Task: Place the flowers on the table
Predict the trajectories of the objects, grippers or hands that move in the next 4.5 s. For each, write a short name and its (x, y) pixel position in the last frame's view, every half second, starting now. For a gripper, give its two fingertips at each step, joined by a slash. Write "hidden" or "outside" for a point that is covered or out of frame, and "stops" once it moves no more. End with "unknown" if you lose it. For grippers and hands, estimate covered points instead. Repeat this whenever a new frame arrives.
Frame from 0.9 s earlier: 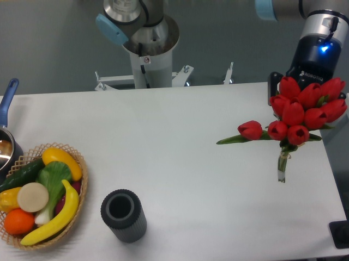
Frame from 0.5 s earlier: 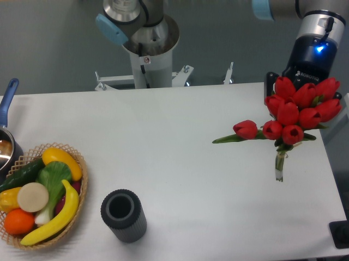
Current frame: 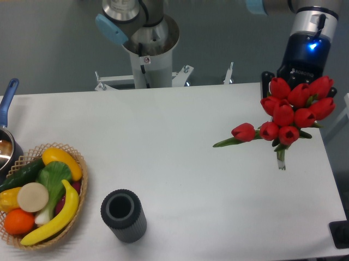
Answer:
red tulip bouquet: (287, 116) (278, 120) (258, 143) (243, 162) (238, 168) (235, 172) (233, 178) (233, 184) (237, 187) (240, 190)
gripper: (297, 133)/(274, 127) (288, 130)/(266, 126) (274, 142)/(253, 140) (257, 158)/(240, 155) (252, 168)/(236, 163) (249, 170)/(233, 165) (243, 174)/(228, 168) (250, 178)/(225, 166) (281, 172)/(249, 162) (303, 141)/(270, 129)

